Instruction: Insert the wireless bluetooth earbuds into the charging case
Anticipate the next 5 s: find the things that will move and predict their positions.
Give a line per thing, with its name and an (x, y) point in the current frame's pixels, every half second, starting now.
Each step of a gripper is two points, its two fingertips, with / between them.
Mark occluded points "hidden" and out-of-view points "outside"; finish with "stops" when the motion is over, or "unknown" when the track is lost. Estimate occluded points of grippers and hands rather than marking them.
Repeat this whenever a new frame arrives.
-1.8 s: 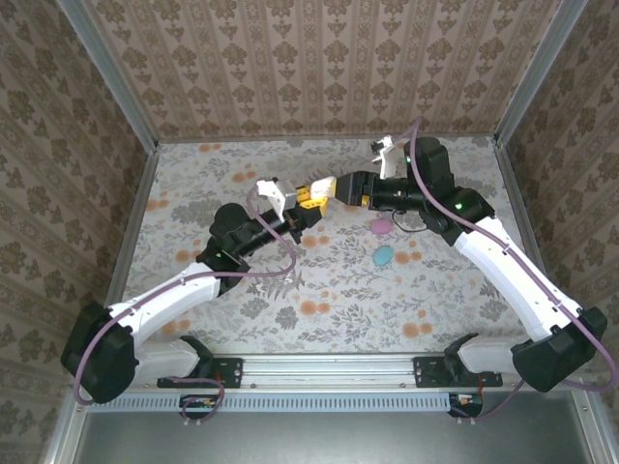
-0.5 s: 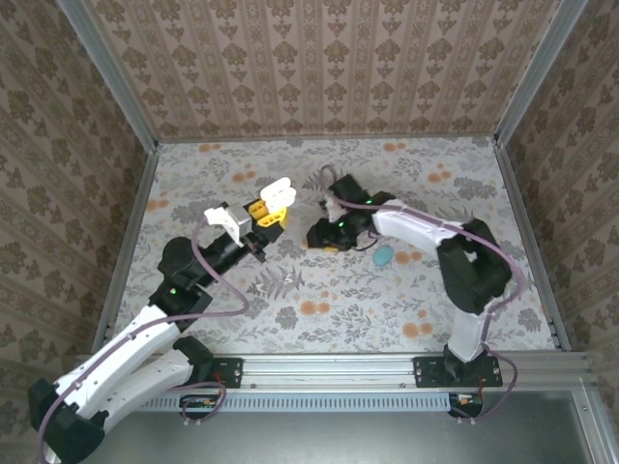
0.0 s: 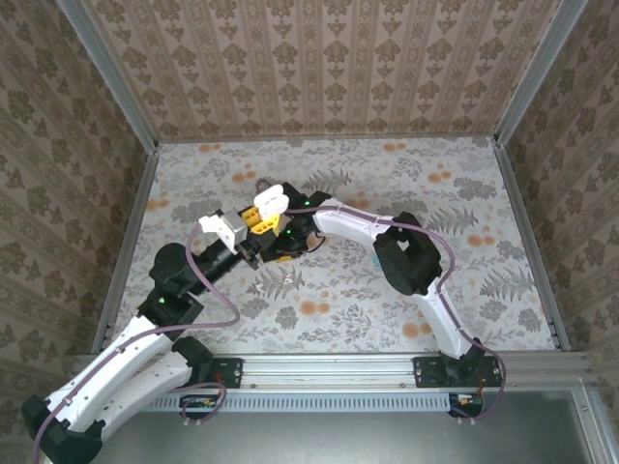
white earbud: (288, 279) (287, 277) (284, 281) (282, 282) (284, 282) hidden hidden hidden (313, 285) stops
robot's right gripper: (265, 261)/(277, 260) (276, 277)/(289, 274) (285, 281)/(298, 278) (272, 275)/(286, 270) (278, 283)/(289, 277) (291, 283)/(300, 278) (300, 284)/(308, 279) (343, 285)/(352, 279) (308, 282)/(320, 280) stops

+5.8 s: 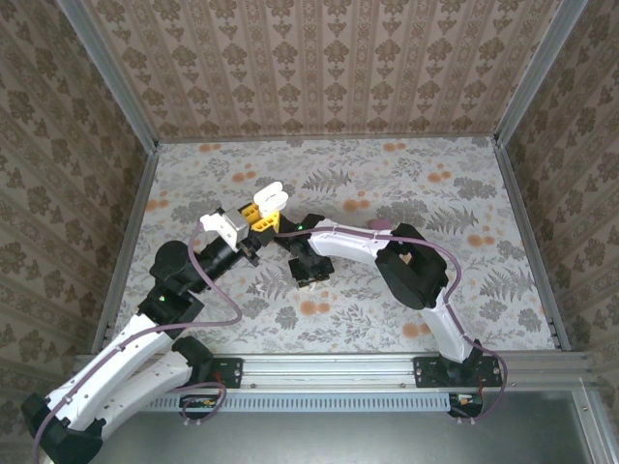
white charging case: (271, 198) (272, 198) (277, 198) (277, 198) (278, 198) (279, 197) (287, 198) (300, 200) (311, 202) (317, 203) (318, 203)
white earbud: (313, 285) (322, 288) (335, 293) (336, 293) (336, 292) (336, 292) hidden hidden hidden hidden hidden
robot's left gripper: (271, 206)/(277, 212) (272, 206)/(277, 212) (277, 206)/(282, 212) (277, 206)/(282, 212) (277, 206)/(282, 212) (278, 205)/(284, 211) (285, 206)/(290, 211) (299, 207)/(303, 212) (310, 210)/(314, 215) (316, 211)/(320, 216) (317, 210)/(321, 215)
robot's right gripper: (308, 283)/(318, 280) (322, 289)/(330, 285) (331, 293)/(344, 285) (331, 289)/(348, 287) (332, 291)/(345, 290) (333, 290)/(343, 289) (337, 278)/(347, 277) (356, 229)/(366, 229) (349, 194)/(360, 193) (329, 187)/(339, 184) (326, 187)/(335, 183)

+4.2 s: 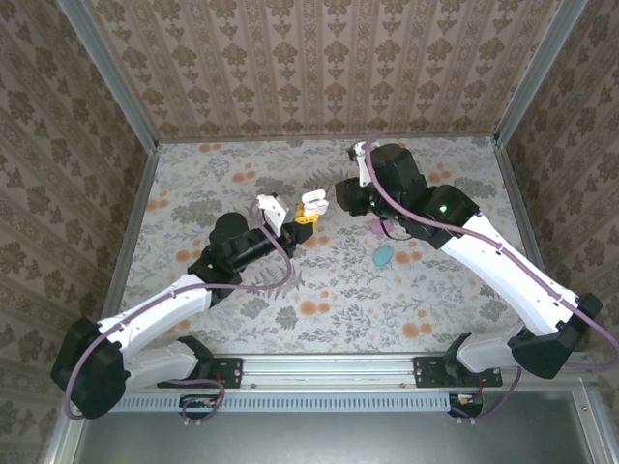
white charging case: (314, 202) (317, 203) (318, 203) (318, 202) (318, 202) (318, 202) (317, 201) (302, 196) (282, 189) (270, 192) (263, 193)
white earbud: hidden hidden hidden hidden hidden hidden hidden hidden (291, 189) (279, 192) (273, 193)
robot's left gripper: (313, 211)/(317, 216) (316, 211)/(320, 216) (317, 210)/(321, 215) (318, 210)/(321, 215) (317, 210)/(321, 214) (317, 209)/(321, 214) (317, 208)/(321, 213) (306, 203)/(311, 208) (284, 197)/(289, 202) (268, 199)/(274, 205) (264, 201)/(270, 207)
robot's right gripper: (339, 188)/(349, 185) (328, 187)/(337, 184) (324, 189)/(333, 184) (322, 194)/(331, 189) (318, 199)/(329, 193) (313, 202)/(329, 193) (311, 199)/(330, 191) (359, 185)/(374, 189) (304, 248)/(317, 250) (266, 267)/(279, 267) (256, 282)/(268, 278)

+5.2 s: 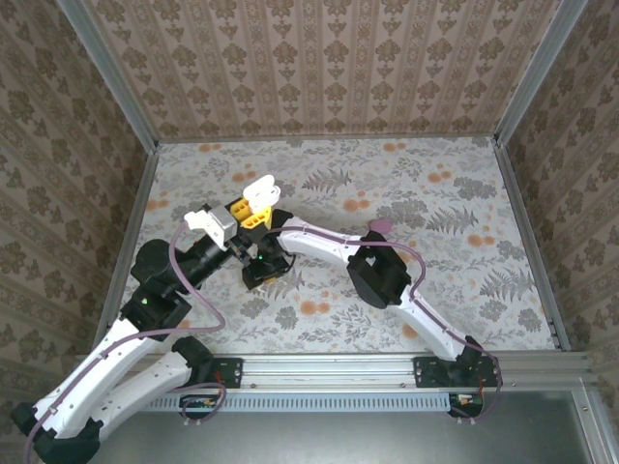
white charging case: (261, 193) (261, 193) (264, 193) (274, 190) (288, 187) stops
white earbud: (272, 193) (272, 193) (275, 193) (285, 190) (298, 187) stops
white earbud: (258, 287) (258, 287) hidden hidden hidden hidden hidden hidden hidden (337, 270) (337, 270)
robot's left gripper: (263, 201)/(269, 207) (263, 201)/(269, 207) (264, 201)/(269, 207) (276, 198)/(281, 204) (288, 195)/(293, 200) stops
robot's right gripper: (254, 286)/(266, 281) (256, 288)/(266, 282) (260, 286)/(268, 281) (317, 278)/(327, 275) (337, 277)/(349, 276) (318, 268)/(329, 268) (320, 274)/(331, 274) (334, 272)/(346, 272) (340, 271)/(352, 271) (334, 269)/(346, 268) (326, 262)/(339, 261)

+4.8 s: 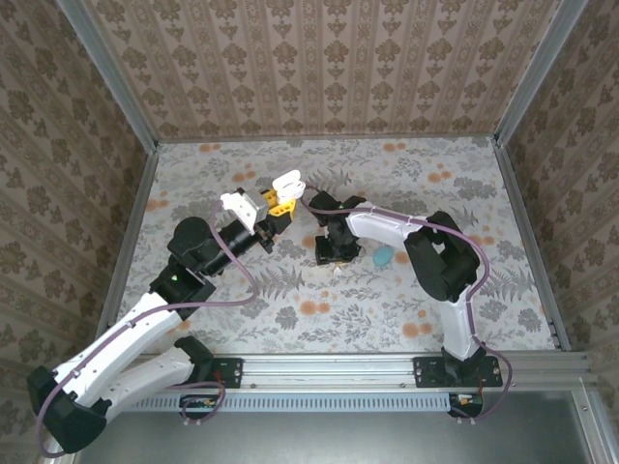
white charging case: (288, 187) (289, 186) (289, 186) (290, 186) (293, 186) (301, 186) (311, 185) (322, 187) (328, 190) stops
white earbud: (298, 187) (299, 186) (299, 186) (300, 186) (303, 187) (310, 187) (319, 186) (329, 189) hidden hidden hidden
robot's left gripper: (288, 195)/(294, 200) (289, 194)/(294, 200) (289, 194)/(294, 200) (289, 194)/(294, 200) (292, 195)/(297, 200) (300, 195)/(305, 200) (308, 192)/(313, 197) (320, 196)/(324, 201) (328, 199)/(332, 203) stops
robot's right gripper: (324, 263)/(336, 262) (335, 267)/(349, 266) (334, 269)/(345, 269) (335, 270)/(344, 271) (335, 270)/(344, 270) (349, 243)/(359, 244) (363, 218)/(374, 219) (362, 190)/(373, 191) (348, 185)/(359, 185) (330, 184)/(340, 183) (325, 181)/(335, 180)

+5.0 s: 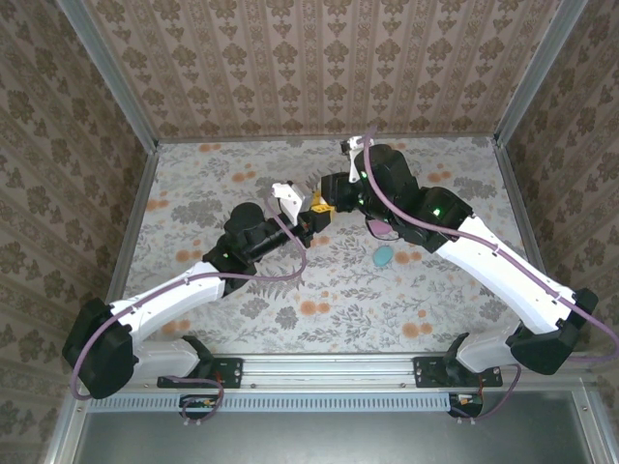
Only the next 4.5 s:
white charging case: (332, 191) (331, 190) (330, 190) (330, 190) (330, 190) (333, 191) (339, 196) (343, 199) stops
robot's left gripper: (330, 199)/(334, 204) (330, 198)/(334, 202) (329, 198)/(333, 202) (330, 198)/(334, 202) (330, 198)/(334, 202) (331, 198)/(335, 203) (336, 205)/(340, 211) (341, 207)/(344, 213) stops
robot's right gripper: (325, 181)/(335, 180) (322, 187)/(332, 185) (320, 189)/(332, 186) (320, 189)/(333, 186) (321, 188)/(337, 185) (327, 183)/(345, 180) (372, 162)/(388, 166) (362, 173)/(375, 179) (356, 174)/(369, 179) (352, 179)/(363, 184)

